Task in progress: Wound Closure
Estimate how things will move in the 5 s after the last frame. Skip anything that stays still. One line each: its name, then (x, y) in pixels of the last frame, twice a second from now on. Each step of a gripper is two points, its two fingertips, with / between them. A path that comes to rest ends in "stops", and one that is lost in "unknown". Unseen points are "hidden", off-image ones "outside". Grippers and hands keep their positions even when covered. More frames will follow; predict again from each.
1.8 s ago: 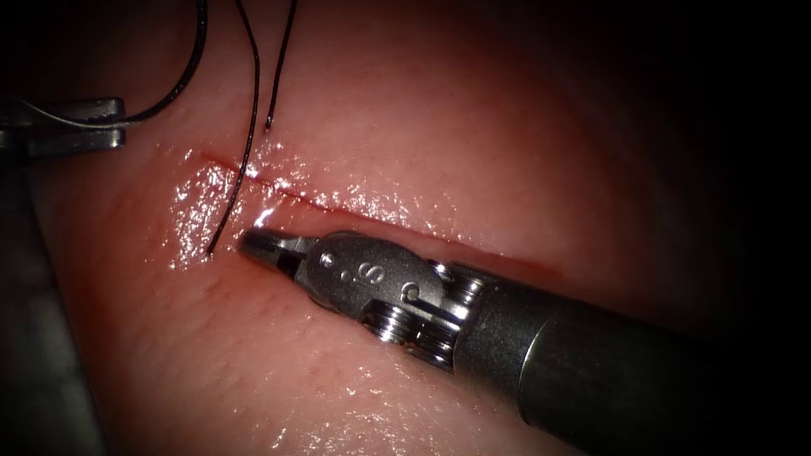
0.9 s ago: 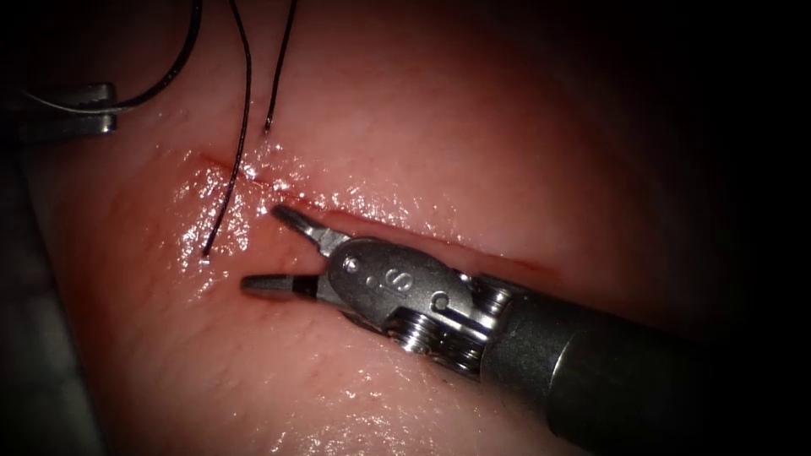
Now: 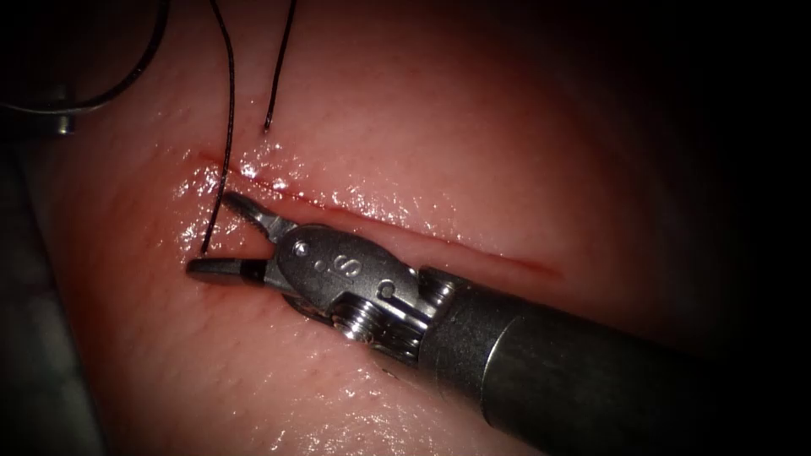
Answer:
black suture thread: (231, 127) (215, 127) (193, 146) (182, 210) (171, 275) (166, 254) (156, 228) (152, 222) (152, 222) (152, 222) (163, 243)
curved suture needle: (89, 92) (86, 90) (86, 106) (67, 142) (47, 177) hidden hidden hidden hidden hidden hidden
left gripper: (70, 94)/(72, 124) (66, 90)/(68, 120) (61, 110)/(63, 143) outside outside outside outside outside outside outside outside
right gripper: (224, 198)/(188, 267) (201, 242)/(196, 255) (167, 290)/(162, 301) outside outside (75, 374)/(60, 441) (182, 296)/(159, 397) (256, 232)/(231, 320) (231, 207)/(209, 284) (195, 211)/(176, 286) (173, 250)/(161, 298)

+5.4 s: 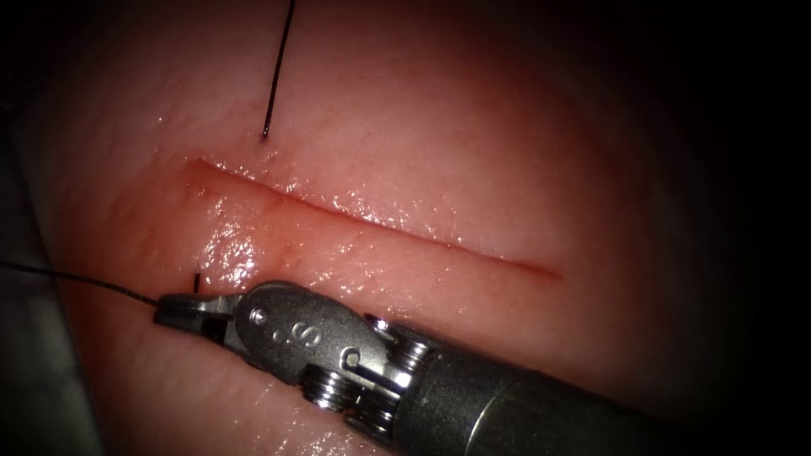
black suture thread: (177, 272) (184, 291) (186, 282) (188, 272) stops
curved suture needle: hidden (70, 98) (81, 100) (92, 103) (100, 105) (101, 105) (98, 107) (92, 111) (88, 113) stops
left gripper: outside (77, 101)/(86, 127) (87, 105)/(94, 129) (96, 108)/(102, 132) (101, 109)/(106, 131) (100, 106)/(105, 129) (98, 107)/(103, 131) (92, 111)/(97, 135) (88, 112)/(94, 137) stops
right gripper: (160, 304)/(156, 317) (99, 413)/(96, 427) outside outside outside (183, 376)/(175, 443) (266, 272)/(264, 379) (239, 218)/(245, 310) (200, 225)/(209, 308) (178, 228)/(188, 307) (168, 262)/(170, 288)

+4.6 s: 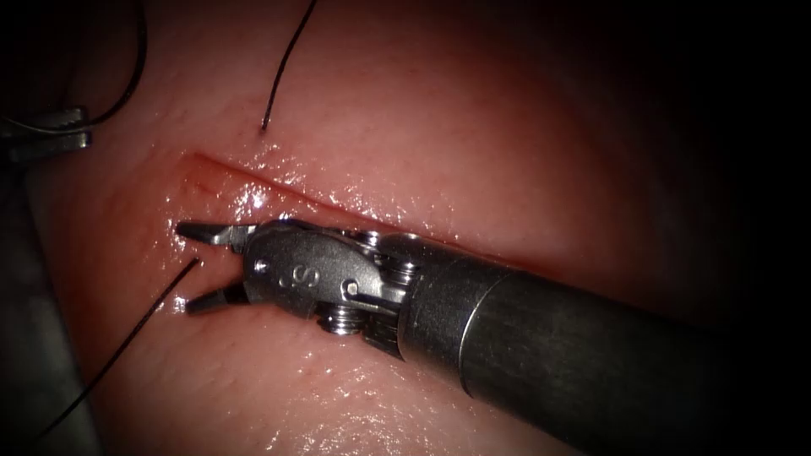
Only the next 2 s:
black suture thread: (189, 266) (186, 269) (193, 281) stops
right gripper: (176, 228)/(186, 307) (166, 271)/(166, 284) (179, 298)/(179, 312) (163, 381)/(162, 392) (151, 447)/(150, 454)

